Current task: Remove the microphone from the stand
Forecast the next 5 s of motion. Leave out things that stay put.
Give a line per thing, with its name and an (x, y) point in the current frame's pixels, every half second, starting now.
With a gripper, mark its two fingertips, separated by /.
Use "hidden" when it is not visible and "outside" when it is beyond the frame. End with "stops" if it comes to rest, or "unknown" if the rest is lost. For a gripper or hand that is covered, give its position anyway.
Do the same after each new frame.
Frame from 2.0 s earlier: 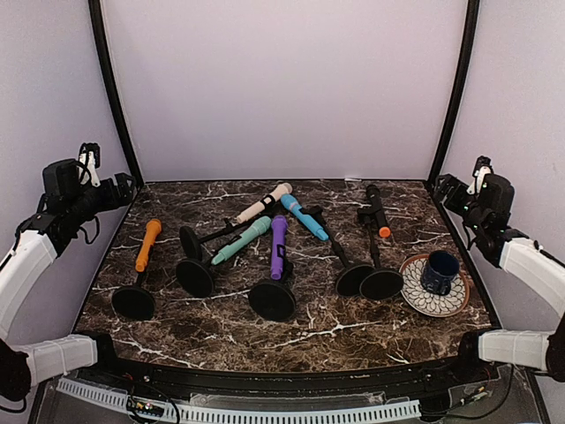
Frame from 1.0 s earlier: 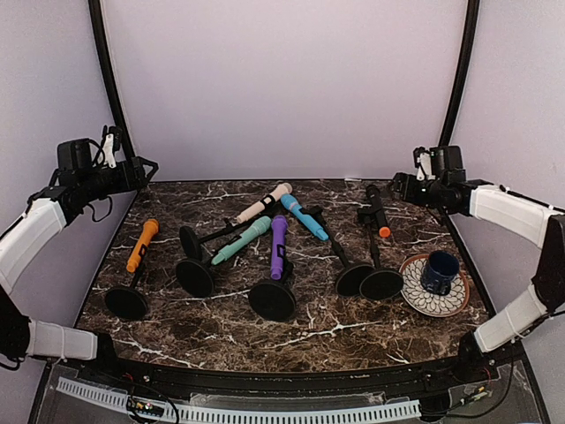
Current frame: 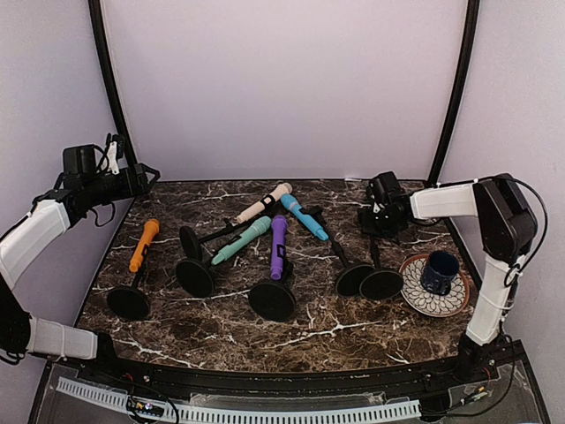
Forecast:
black microphone with orange end: (378, 210) (378, 210) (382, 205) (382, 161) (358, 125) (328, 112) (329, 105) (330, 104) (330, 102) (331, 103) (333, 107)
black microphone stand with round base: (377, 261) (377, 261) (380, 258) (381, 232) (360, 212) (329, 201) (326, 194) (326, 192) (327, 191) (329, 194) (327, 198)
left gripper: (160, 172)/(158, 176) (161, 175)/(160, 178) (163, 177)/(162, 180) (224, 183)/(223, 187) (290, 192)/(289, 196) (325, 197)/(324, 201) (327, 199)/(326, 203) (332, 197)/(331, 202) (335, 197)/(334, 201) (335, 198)/(334, 202) (335, 201)/(334, 206)
right gripper: (367, 217)/(375, 229) (369, 220)/(384, 222) (374, 217)/(389, 219) (372, 187)/(384, 186) (346, 163)/(360, 162) (313, 153)/(331, 152) (311, 145)/(329, 144) (311, 143)/(330, 142) (311, 142)/(331, 141) (313, 143)/(333, 142) (313, 143)/(338, 140)

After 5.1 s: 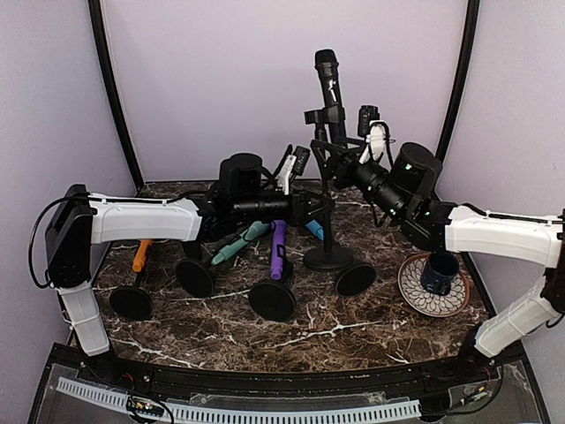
black microphone with orange end: (334, 109) (335, 125) (342, 133) (345, 133) (349, 133) (351, 135) (350, 139) (347, 143) (340, 151) (338, 164) (341, 168)
black microphone stand with round base: (327, 199) (318, 215) (316, 227) (317, 229) (318, 231) (318, 232) (317, 232) (316, 229) (317, 228) (316, 236) (316, 238)
left gripper: (335, 201)/(334, 207) (327, 216)/(326, 222) (322, 235)/(321, 241) (323, 237)/(321, 243) (324, 240)/(322, 246) (324, 241)/(322, 248) (325, 236)/(323, 242) (319, 227)/(317, 232) (307, 222)/(305, 228) (309, 231)/(307, 236) (313, 249)/(311, 254)
right gripper: (313, 143)/(339, 140) (346, 135)/(371, 129) (356, 138)/(364, 130) (349, 144)/(360, 133) (342, 151)/(357, 136) (339, 151)/(355, 136) (336, 151)/(354, 138) (331, 155)/(351, 142) (323, 163)/(345, 150) (320, 176)/(342, 164) (323, 180)/(345, 168)

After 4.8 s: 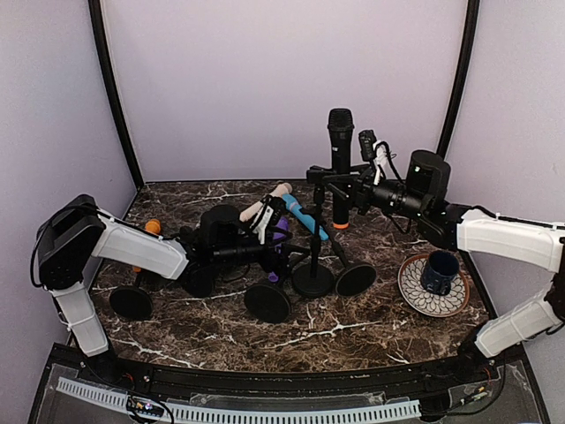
black microphone with orange end: (341, 168) (342, 169) (342, 169) (342, 171) (340, 175) (339, 176) (337, 176) (336, 175) (335, 175) (337, 177) (338, 179)
left gripper: (310, 251)/(308, 255) (320, 244)/(319, 250) (322, 243)/(320, 249) (323, 243)/(320, 250) (322, 249)/(320, 254) (322, 251)/(320, 256) (321, 246)/(318, 253) (320, 241)/(317, 249) (309, 242)/(306, 248) (306, 241)/(306, 252) (307, 240)/(311, 257)
right gripper: (323, 180)/(345, 168) (324, 180)/(346, 169) (324, 181)/(347, 169) (324, 183)/(346, 171) (323, 188)/(345, 174) (321, 189)/(344, 176) (319, 187)/(343, 177) (316, 186)/(342, 178) (315, 185)/(342, 178) (316, 187)/(342, 180) (318, 191)/(343, 182)

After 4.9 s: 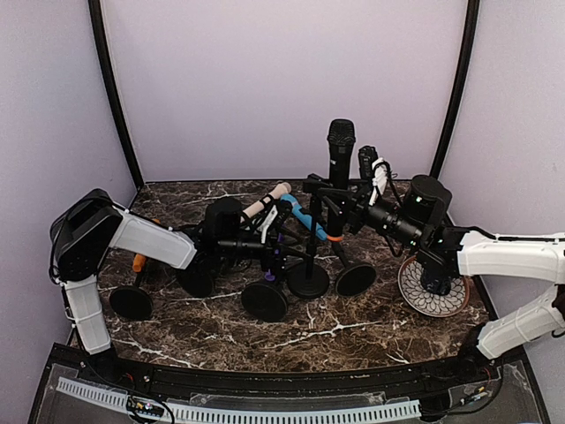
left gripper: (306, 239)/(311, 257) (313, 244)/(312, 254) (313, 245)/(313, 252) (320, 243)/(318, 249) (320, 241)/(317, 249) (302, 244)/(307, 256) (303, 237)/(309, 253) (311, 237)/(312, 248) (314, 241)/(313, 248) (319, 242)/(317, 248) (322, 240)/(319, 247)

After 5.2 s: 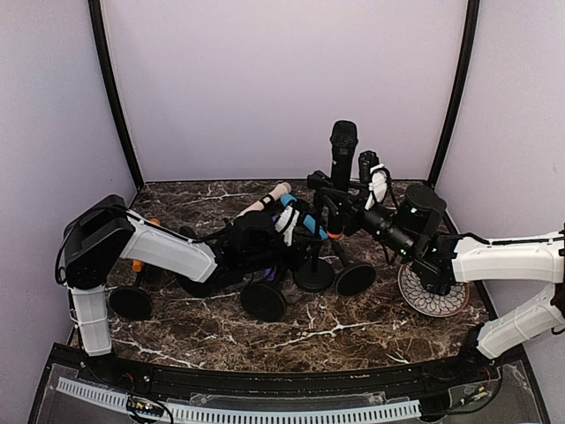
left gripper: (322, 239)/(320, 246) (303, 232)/(310, 245) (306, 231)/(313, 245) (316, 235)/(318, 246) (321, 239)/(320, 246) (325, 238)/(322, 245) (324, 238)/(322, 246) (301, 245)/(305, 254) (291, 229)/(303, 243) (299, 229)/(308, 245) (307, 231)/(311, 247)
right gripper: (320, 190)/(345, 184) (319, 191)/(344, 185) (318, 192)/(343, 185) (319, 191)/(344, 185) (320, 189)/(345, 183) (322, 188)/(347, 184) (322, 189)/(346, 186) (316, 195)/(341, 187) (319, 190)/(349, 177) (321, 187)/(347, 173) (319, 165)/(343, 152)

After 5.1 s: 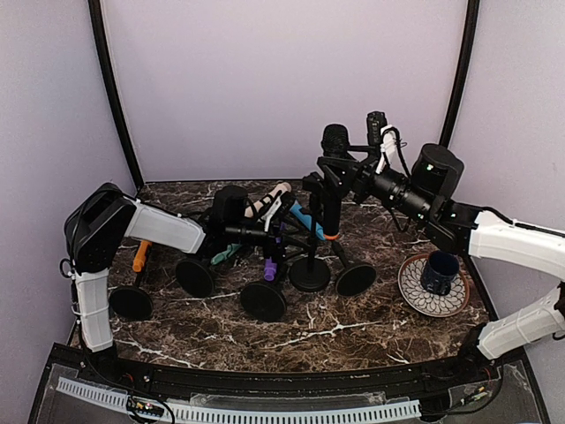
left gripper: (308, 231)/(312, 247) (311, 234)/(313, 247) (317, 237)/(316, 245) (320, 238)/(319, 243) (327, 236)/(325, 242) (323, 235)/(322, 243) (306, 235)/(310, 247) (312, 227)/(316, 243) (321, 232)/(320, 239) (324, 230)/(323, 237) (313, 231)/(318, 250)
right gripper: (319, 160)/(343, 148) (320, 163)/(343, 154) (320, 163)/(343, 155) (322, 163)/(344, 155) (326, 162)/(348, 156) (328, 162)/(350, 157) (325, 165)/(348, 158) (323, 166)/(346, 159) (324, 165)/(346, 159) (328, 163)/(350, 157) (330, 163)/(352, 158)

